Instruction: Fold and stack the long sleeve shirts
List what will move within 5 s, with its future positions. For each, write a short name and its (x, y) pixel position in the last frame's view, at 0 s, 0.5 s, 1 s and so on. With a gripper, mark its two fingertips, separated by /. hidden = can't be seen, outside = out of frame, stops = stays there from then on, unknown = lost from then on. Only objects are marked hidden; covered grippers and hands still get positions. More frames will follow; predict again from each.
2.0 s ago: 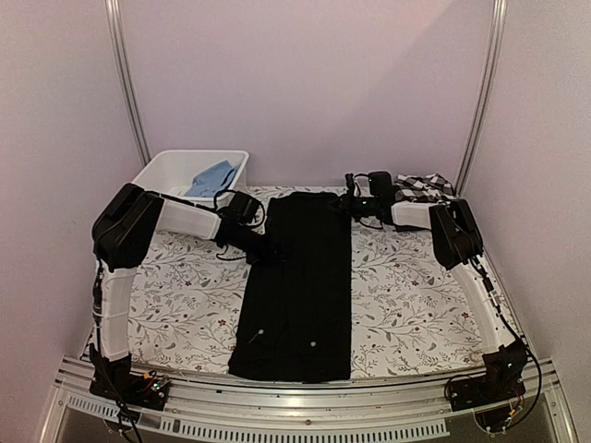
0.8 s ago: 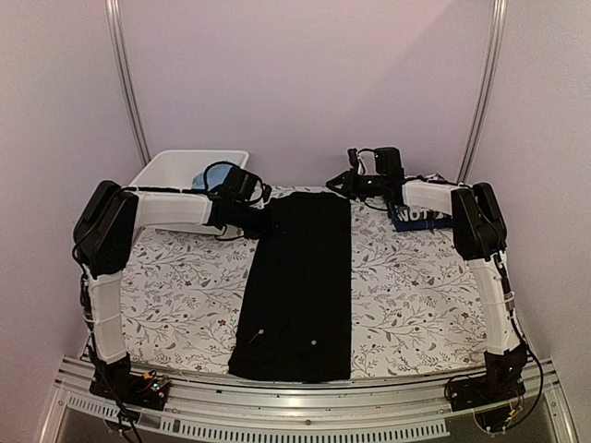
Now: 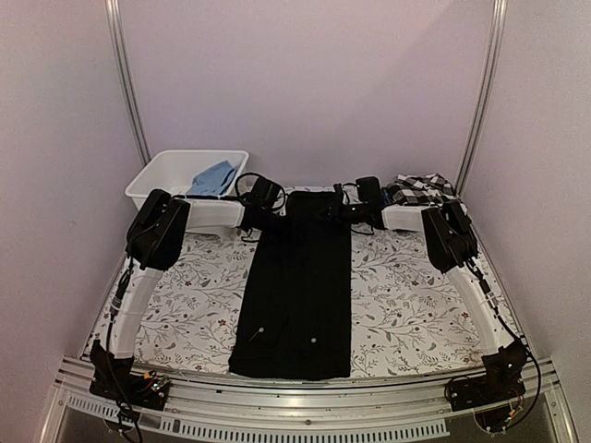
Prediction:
robot's left gripper: (301, 236)/(303, 235) (298, 235)/(300, 234) (288, 222)/(290, 221) (280, 252)/(281, 252) (276, 247)/(277, 247) (254, 243)/(259, 242) (236, 276)/(248, 276) (186, 269)/(213, 261) (194, 301)/(225, 294) (214, 329)/(239, 327) (222, 338)/(236, 334)
robot's right gripper: (317, 215)/(318, 216) (326, 203)/(328, 207) (321, 199)/(326, 204) (300, 238)/(305, 242) (305, 251)/(311, 255) (324, 242)/(336, 244) (343, 274)/(367, 270) (376, 273)/(408, 274) (367, 305)/(396, 311) (353, 322)/(379, 331) (345, 341)/(361, 348)

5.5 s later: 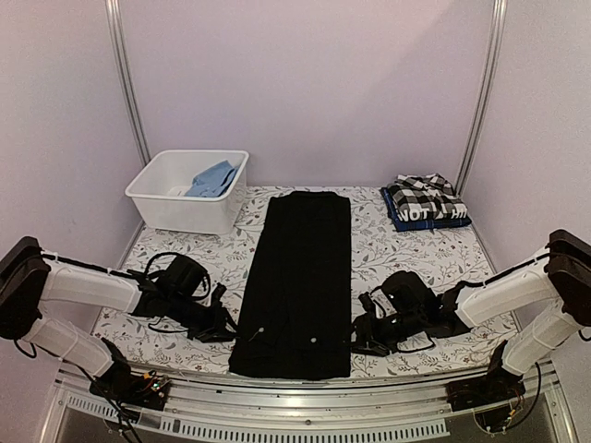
black button-up shirt: (299, 285) (299, 286) (300, 287) (301, 290) (302, 283) (300, 280) (299, 280) (299, 268) (299, 256) (299, 252) (299, 249)
robot's left gripper: (234, 338)/(241, 335) (249, 344)/(251, 343) (249, 345)/(249, 345) (252, 348)/(252, 348) (259, 323)/(259, 323) (255, 317)/(255, 317) (251, 337)/(251, 337) (255, 297)/(255, 297) (261, 286)/(261, 286) (261, 274)/(261, 274) (255, 279)/(268, 269)
robot's right gripper: (339, 343)/(352, 350) (340, 344)/(349, 349) (337, 345)/(342, 349) (346, 351)/(346, 351) (346, 326)/(346, 327) (339, 307)/(339, 307) (339, 322)/(340, 322) (333, 288)/(333, 288) (336, 279)/(336, 279) (337, 267)/(337, 267) (333, 267)/(341, 276)

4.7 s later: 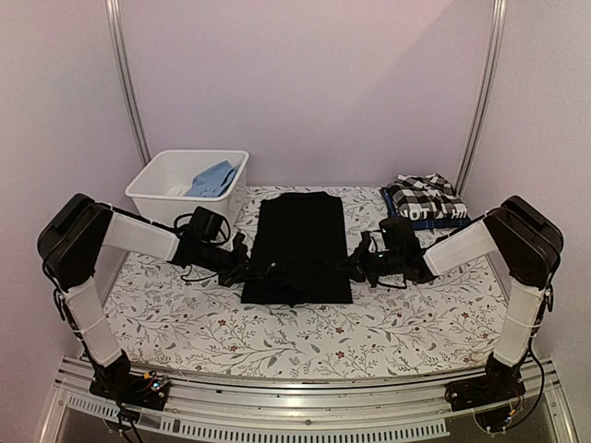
robot's left gripper: (262, 275)/(262, 275) (248, 271)/(264, 259) (239, 291)/(253, 284) (249, 299)/(259, 295) (262, 288)/(262, 288) (266, 258)/(266, 258) (255, 240)/(267, 234) (245, 243)/(253, 239) (268, 246)/(271, 245) (263, 250)/(268, 248) (264, 238)/(274, 235)
robot's right gripper: (336, 268)/(336, 268) (335, 261)/(347, 272) (331, 283)/(344, 285) (333, 292)/(344, 293) (334, 284)/(335, 285) (333, 254)/(333, 254) (336, 235)/(343, 236) (305, 251)/(312, 250) (292, 254)/(294, 254) (292, 254)/(303, 254) (311, 239)/(321, 239)

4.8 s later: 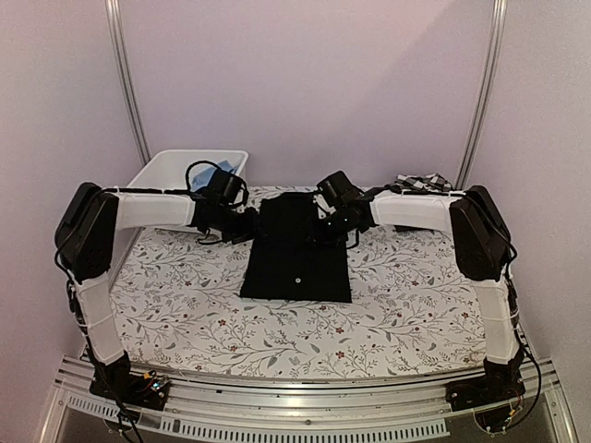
robot's left gripper: (255, 237)/(266, 232) (266, 278)/(275, 276) (260, 287)/(269, 284) (254, 296)/(263, 293) (252, 293)/(261, 290) (246, 295)/(255, 292) (243, 296)/(252, 293) (236, 303)/(245, 301) stops
robot's right gripper: (305, 241)/(315, 241) (326, 253)/(334, 254) (331, 250)/(339, 251) (292, 274)/(302, 272) (300, 289)/(310, 286) (314, 286)/(326, 284) (323, 297)/(334, 295) (346, 297)/(358, 297) (353, 304)/(362, 306) (351, 296)/(360, 299) (345, 296)/(354, 297)

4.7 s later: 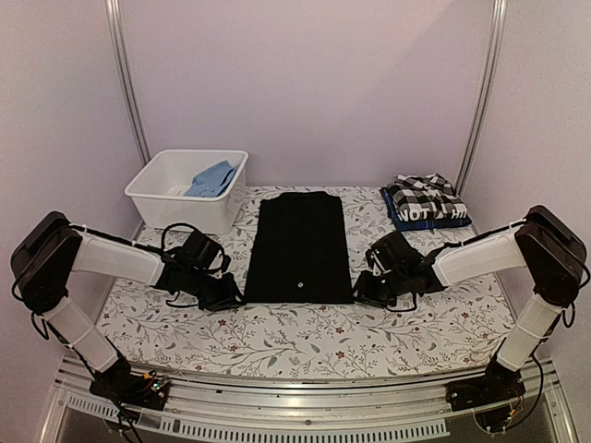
black button-up shirt: (299, 249) (299, 249) (299, 249) (299, 249) (299, 249) (299, 249) (298, 251) (298, 254) (300, 261) (308, 275) (309, 262)
robot's left gripper: (239, 304)/(245, 302) (239, 305)/(245, 302) (239, 305)/(244, 303) (238, 305)/(243, 303) (236, 305)/(244, 302) (245, 301)/(246, 300) (245, 303)/(245, 303) (245, 308)/(245, 308) (243, 311)/(243, 311) (244, 319)/(244, 319) (243, 250)/(243, 250)
robot's right gripper: (350, 296)/(360, 299) (345, 297)/(354, 298) (352, 301)/(361, 301) (349, 301)/(359, 301) (347, 301)/(354, 301) (344, 302)/(351, 302) (343, 305)/(353, 306) (347, 309)/(354, 310) (355, 319)/(355, 319) (369, 331)/(369, 331) (366, 247)/(366, 247)

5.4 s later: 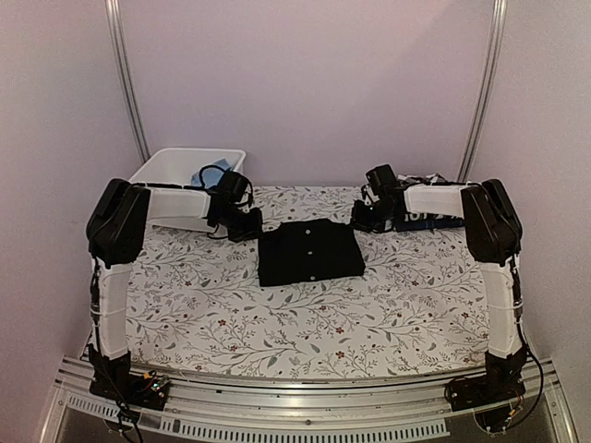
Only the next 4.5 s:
black button-up shirt: (309, 252) (313, 282) (315, 319) (313, 322) (309, 311) (307, 304) stops
robot's left gripper: (261, 235)/(261, 235) (264, 263)/(264, 263) (256, 296)/(256, 296) (253, 284)/(253, 284) (250, 277)/(250, 277) (227, 261)/(245, 257) (265, 292)/(273, 292) (282, 325)/(287, 325) (279, 317)/(284, 318) (263, 296)/(268, 296)
robot's right gripper: (351, 226)/(351, 226) (355, 259)/(355, 259) (371, 292)/(371, 292) (369, 277)/(369, 277) (358, 266)/(358, 266) (356, 244)/(366, 246) (327, 289)/(338, 287) (340, 320)/(350, 319) (341, 305)/(354, 305) (326, 262)/(335, 263)

